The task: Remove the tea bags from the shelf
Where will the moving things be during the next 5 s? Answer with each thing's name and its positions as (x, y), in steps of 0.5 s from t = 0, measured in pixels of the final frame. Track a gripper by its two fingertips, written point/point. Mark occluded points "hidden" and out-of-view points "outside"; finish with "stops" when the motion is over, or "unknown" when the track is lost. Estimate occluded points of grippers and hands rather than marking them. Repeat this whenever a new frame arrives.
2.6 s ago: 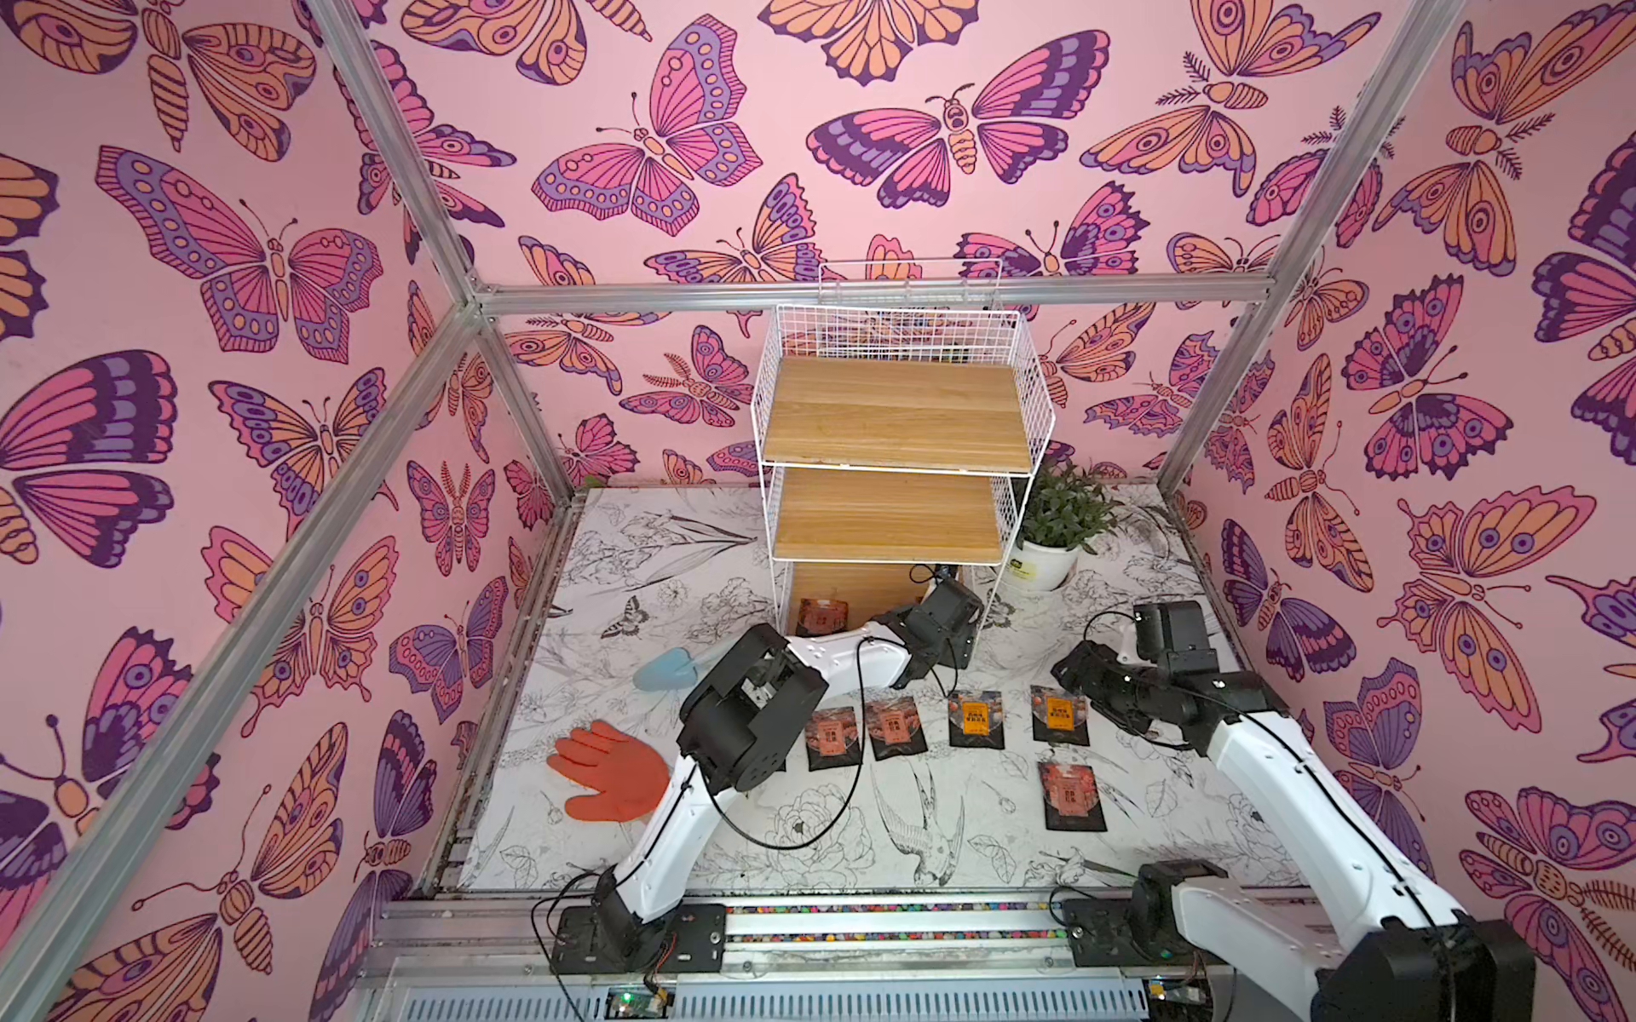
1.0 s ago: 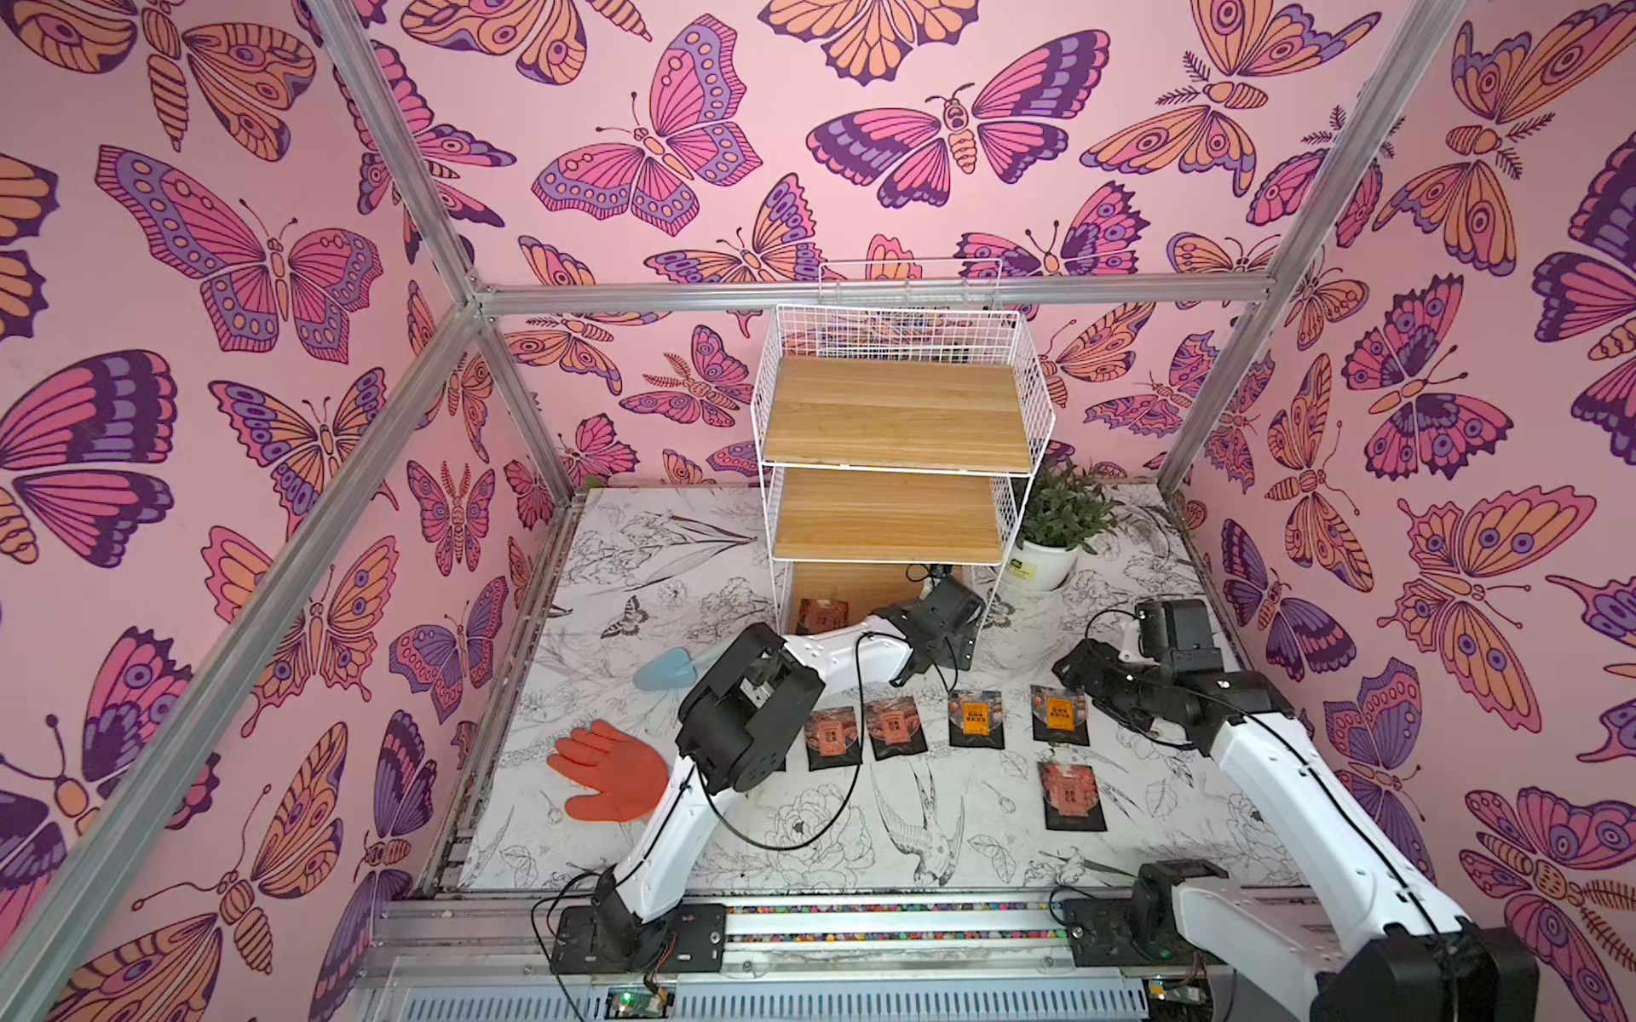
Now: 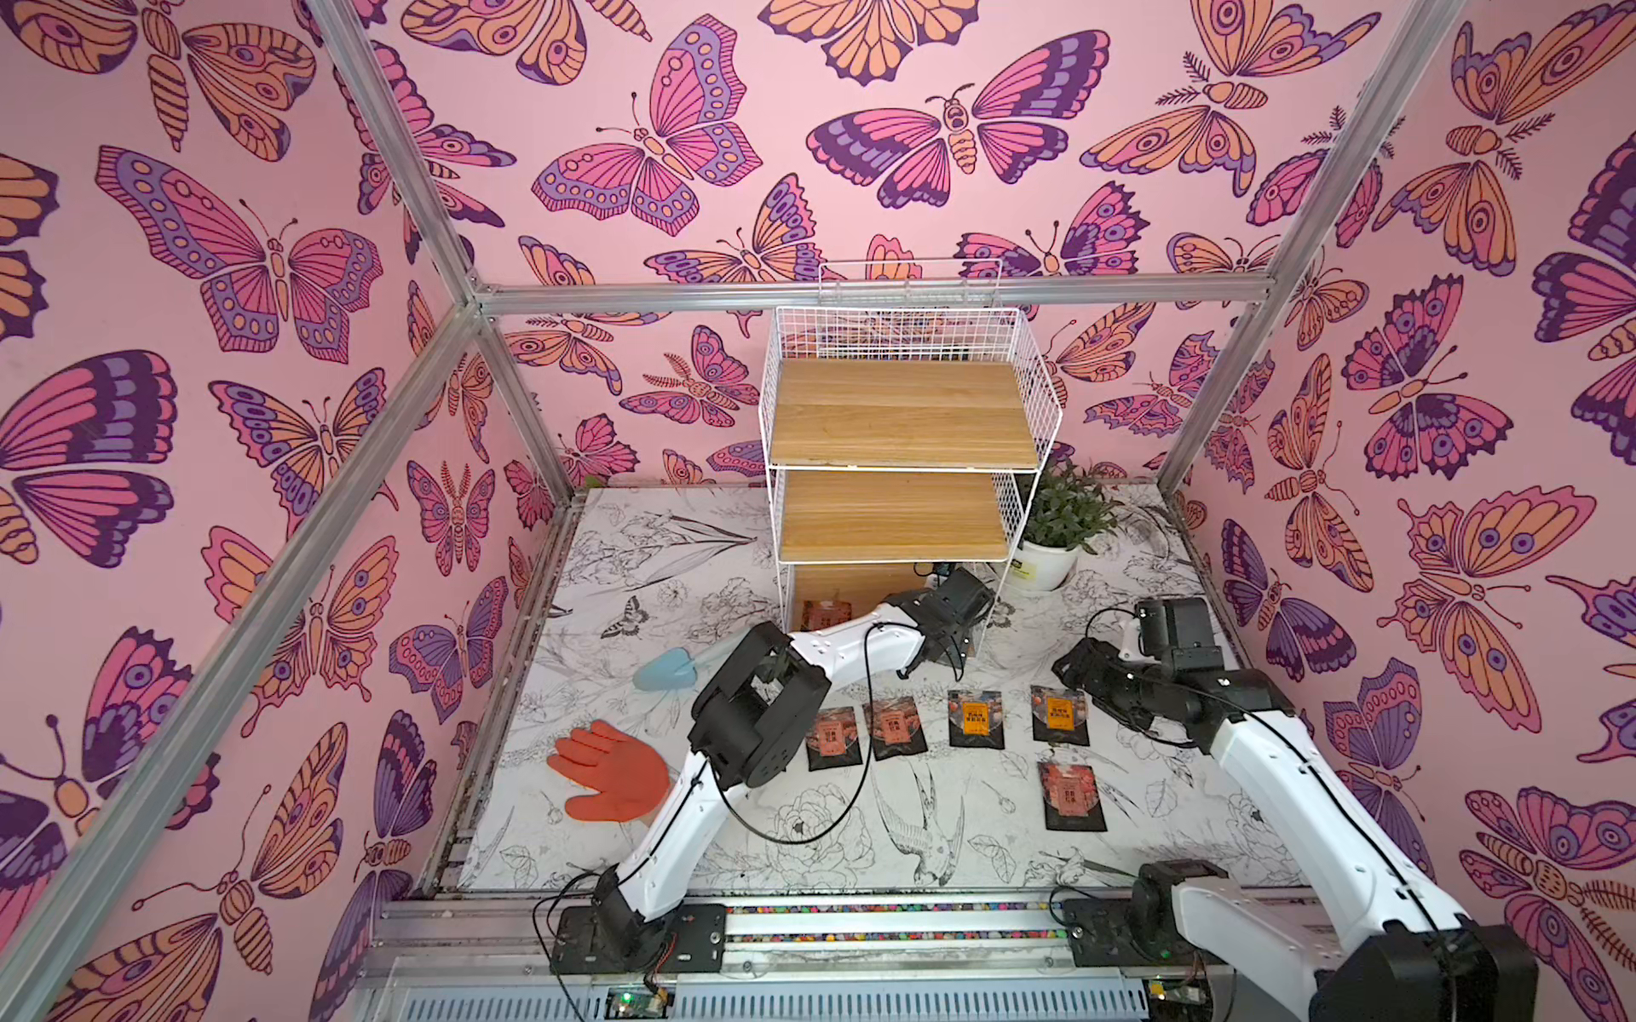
red and black tea bag: hidden hidden hidden hidden hidden hidden hidden hidden (943, 695) (987, 812) (989, 805)
robot's left gripper: (903, 630)/(953, 645) (893, 639)/(948, 654) (890, 643)/(947, 656) (903, 631)/(962, 641) (912, 635)/(969, 648) (914, 630)/(965, 649) (925, 634)/(949, 643) (916, 648)/(920, 649) (924, 709)/(928, 712) (964, 819)/(966, 824) (960, 798)/(976, 833)

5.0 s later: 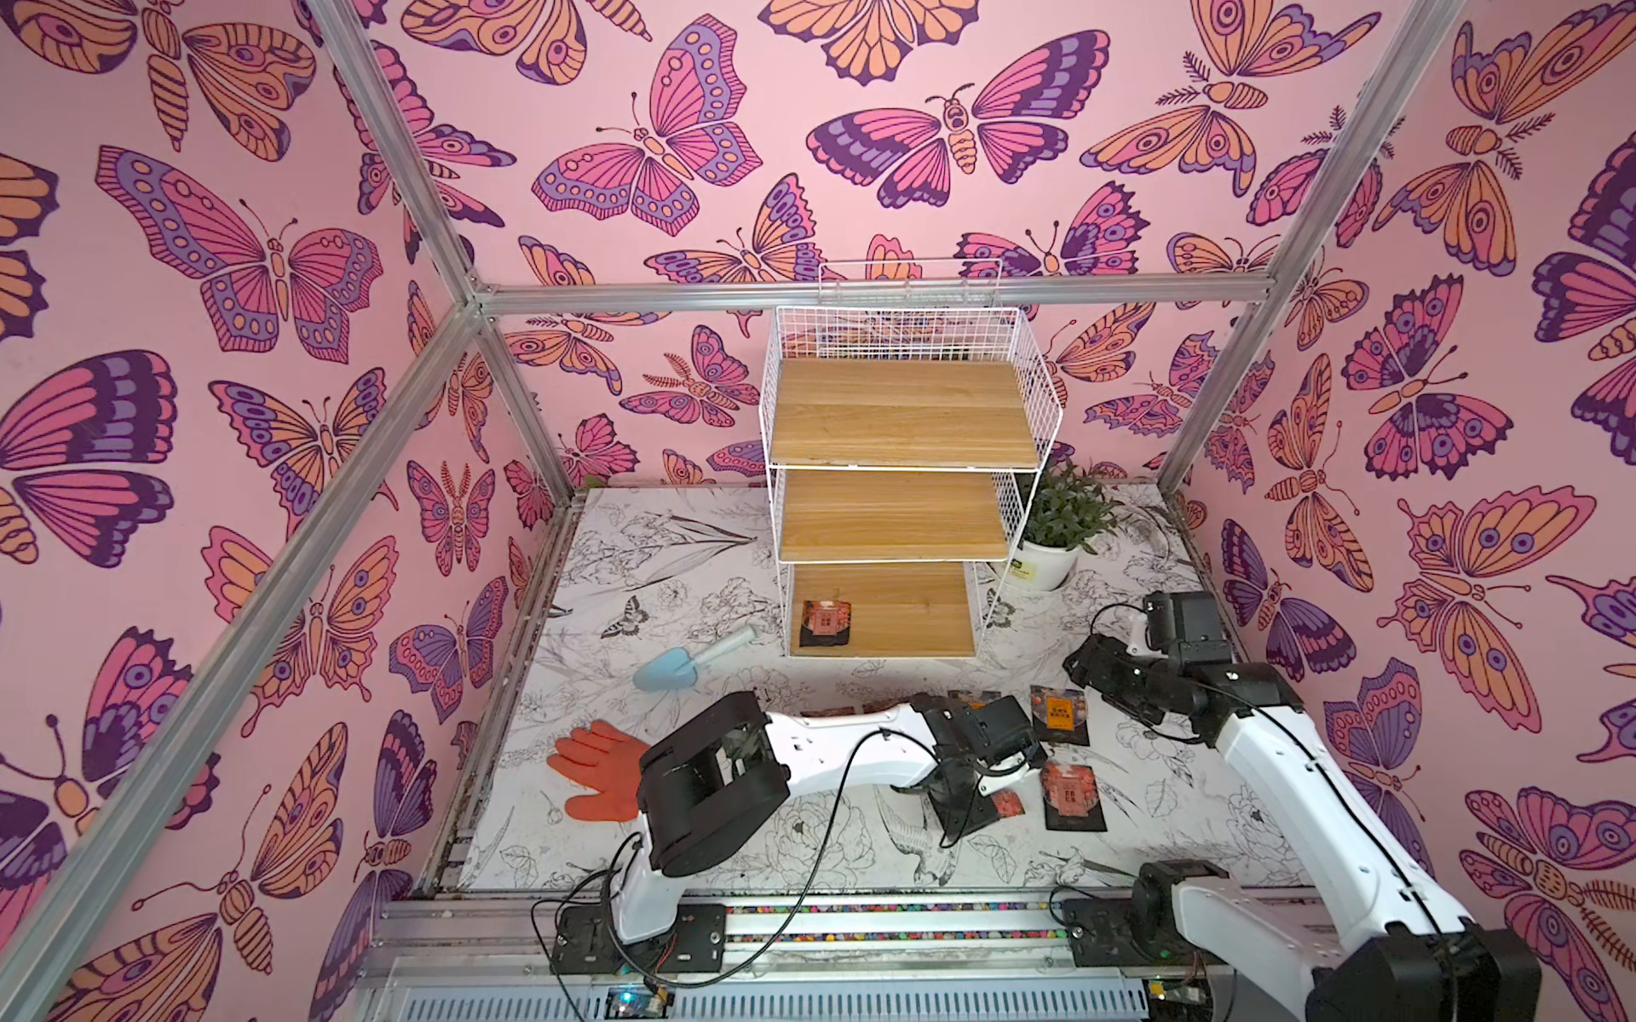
robot's left gripper: (960, 798)/(976, 833) (956, 802)/(964, 821) (960, 803)/(963, 811) (970, 807)/(973, 814) (952, 791)/(956, 801) (933, 768)/(934, 769) (954, 762)/(955, 763) (969, 780)/(969, 782) (984, 766)/(984, 768) (942, 787)/(942, 788) (939, 795)/(940, 796)

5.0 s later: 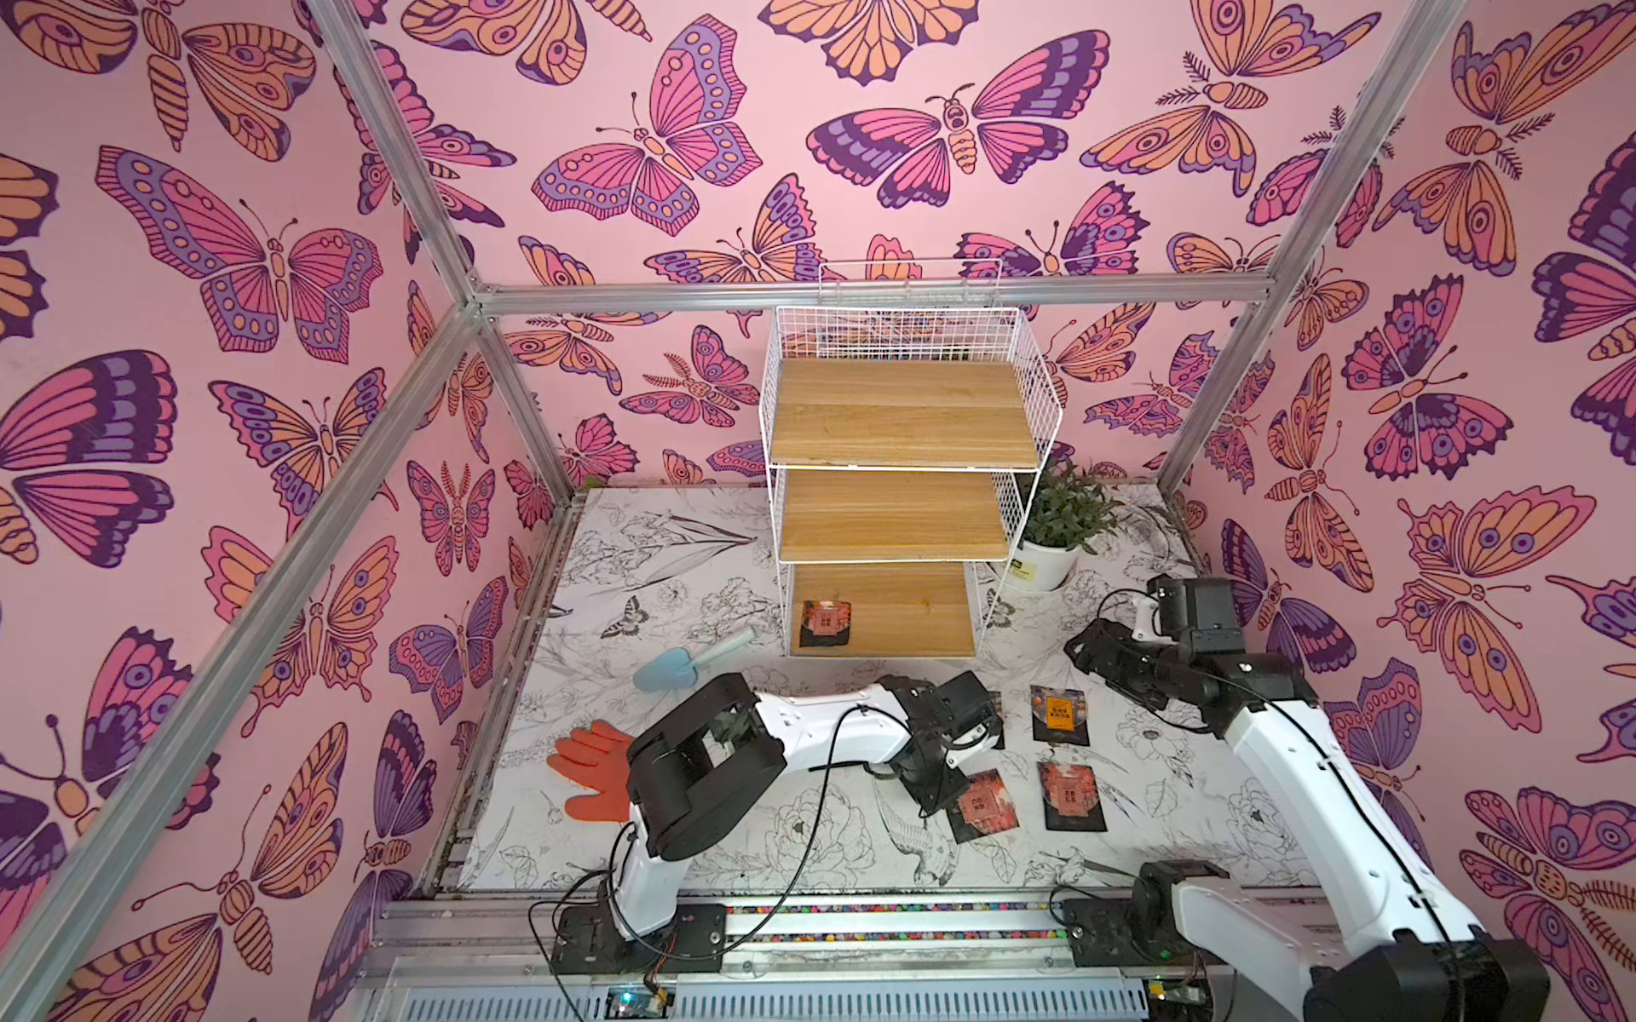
robot's left gripper: (939, 795)/(940, 796) (949, 789)/(949, 790) (960, 786)/(961, 787) (963, 760)/(964, 761) (819, 702)/(833, 709) (701, 696)/(759, 690) stops
robot's right gripper: (1066, 646)/(1104, 670) (1065, 648)/(1103, 672) (1066, 648)/(1105, 672) (1069, 651)/(1107, 672) (972, 693)/(1013, 690) (866, 672)/(906, 660) (841, 657)/(883, 645) (826, 636)/(870, 625) (811, 625)/(855, 617) stops

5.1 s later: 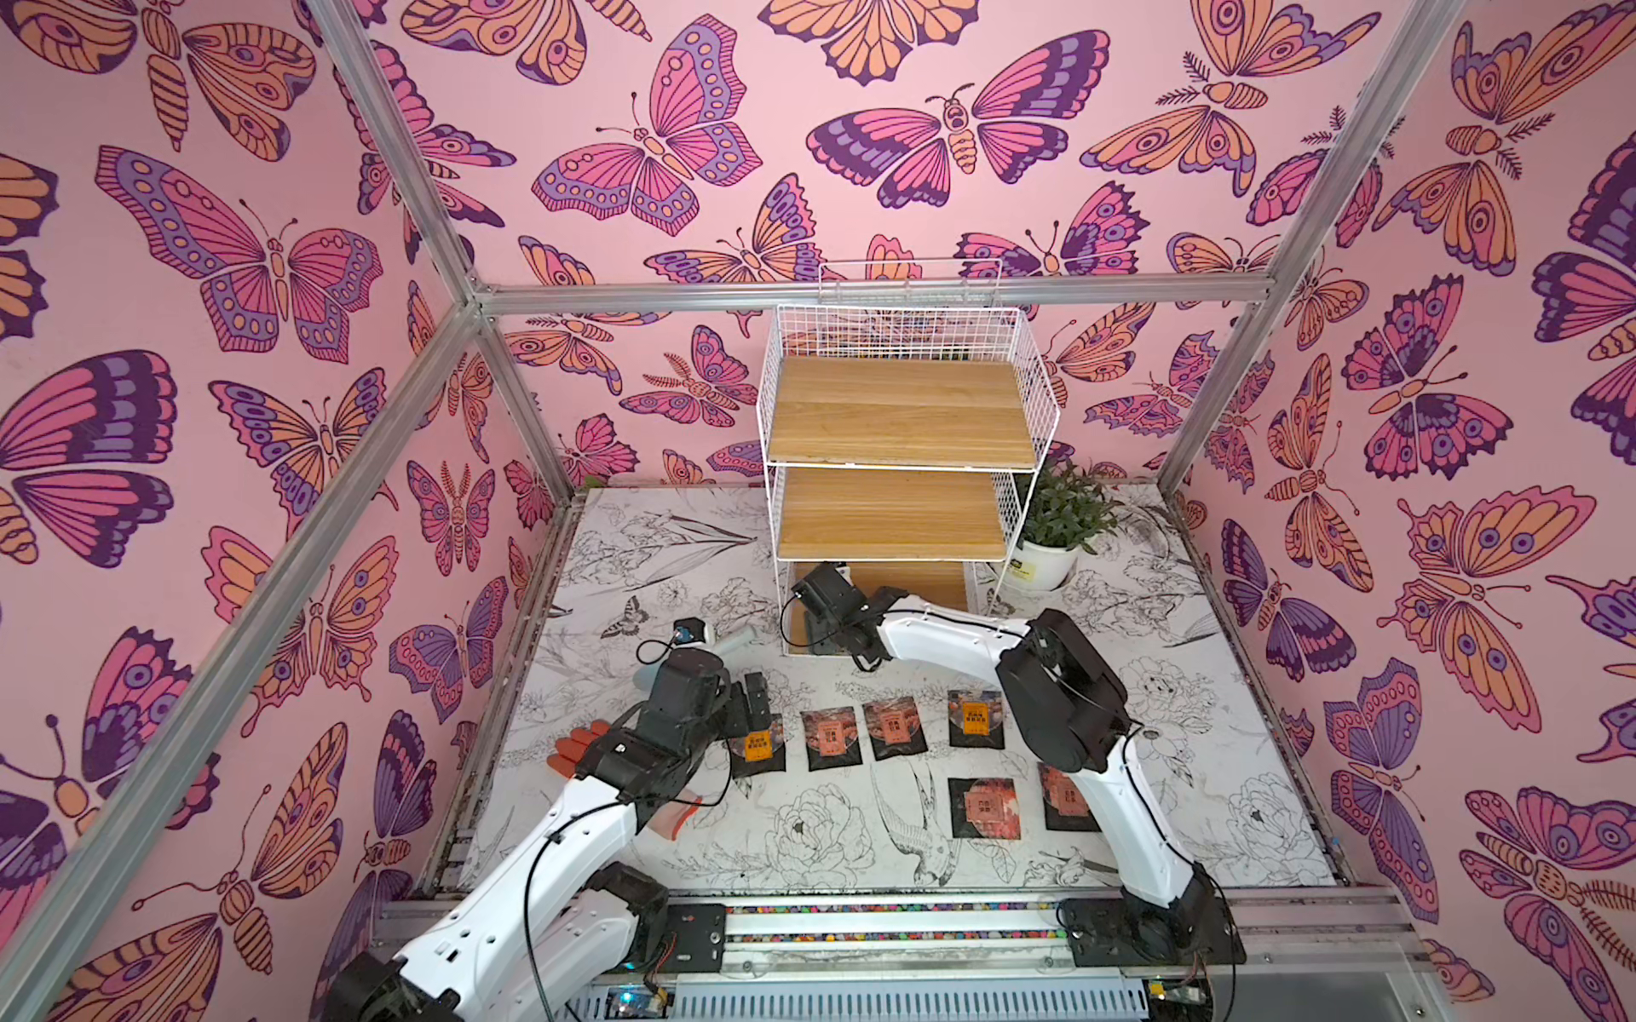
robot's right gripper: (819, 630)/(857, 624) (849, 634)/(892, 630) (848, 638)/(893, 628) (842, 634)/(887, 622) (831, 630)/(876, 616) (837, 636)/(881, 623) (836, 639)/(878, 630) (843, 641)/(866, 637) (849, 638)/(851, 638) (867, 654)/(869, 653) (880, 705)/(881, 704)

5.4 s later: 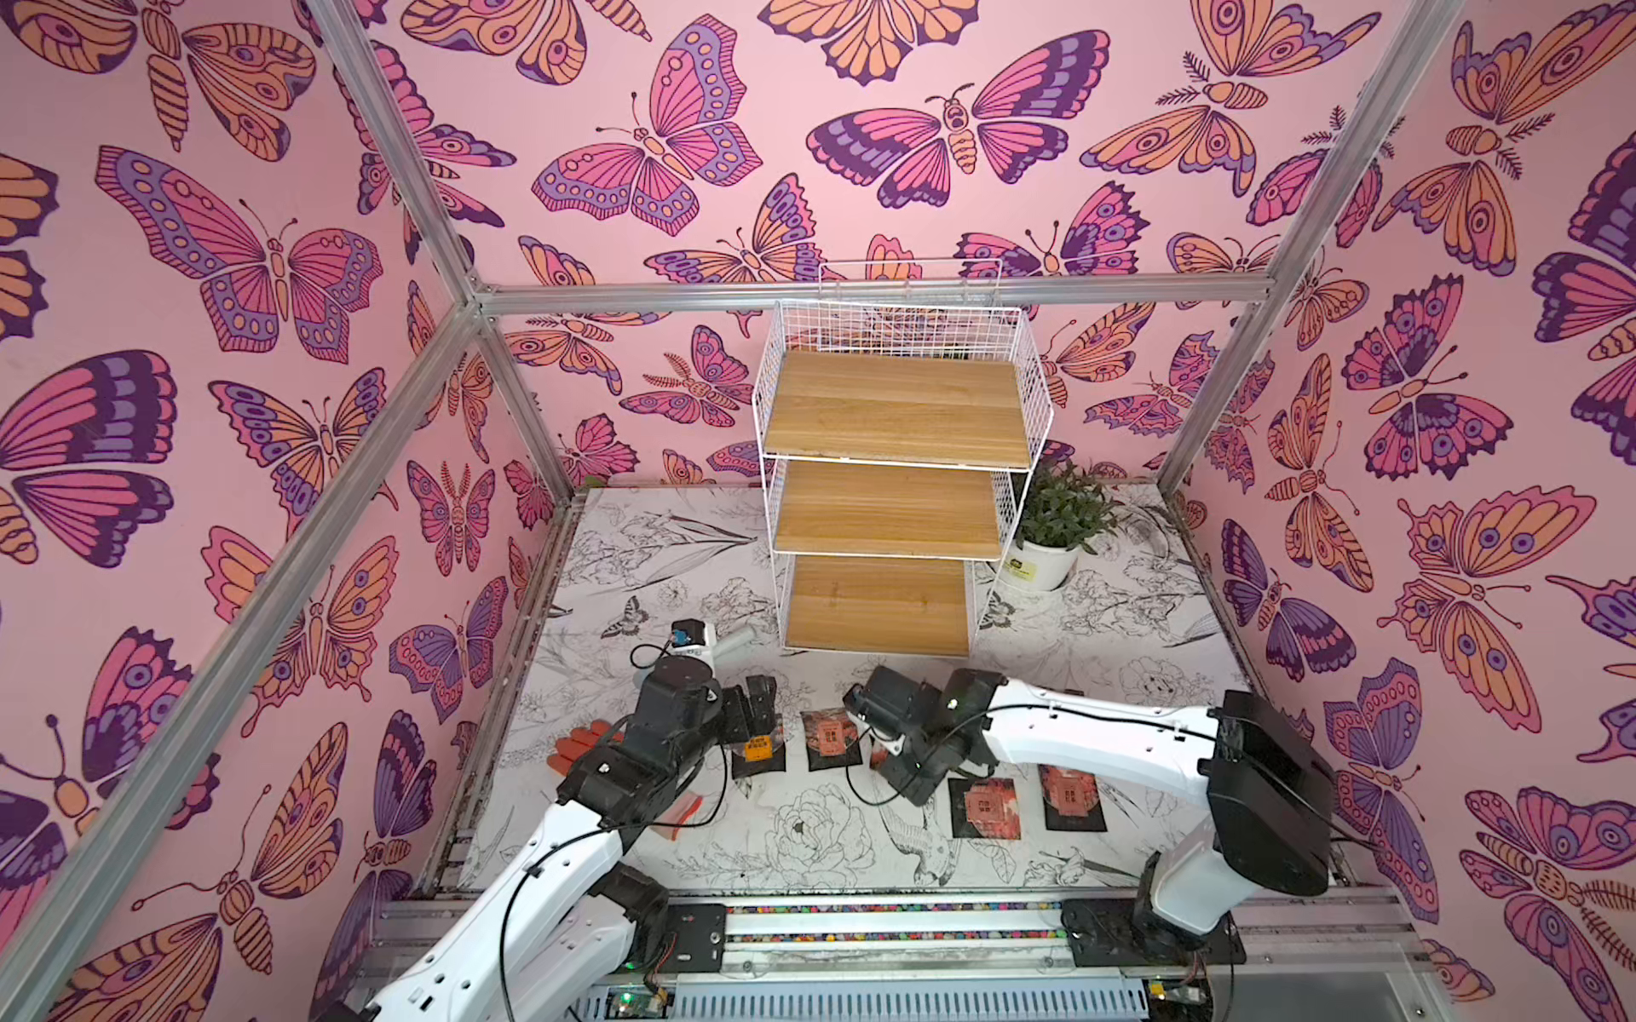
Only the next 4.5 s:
red and black tea bag: (897, 764) (908, 815) (908, 823) (909, 818) stops
robot's right gripper: (906, 772)/(907, 770) (918, 837)/(919, 834) (917, 842)/(918, 840) (910, 832)/(911, 830) (908, 837)/(918, 808) (895, 794)/(915, 762) (879, 786)/(905, 759) (885, 798)/(912, 772) (891, 821)/(914, 793) (891, 764)/(919, 731)

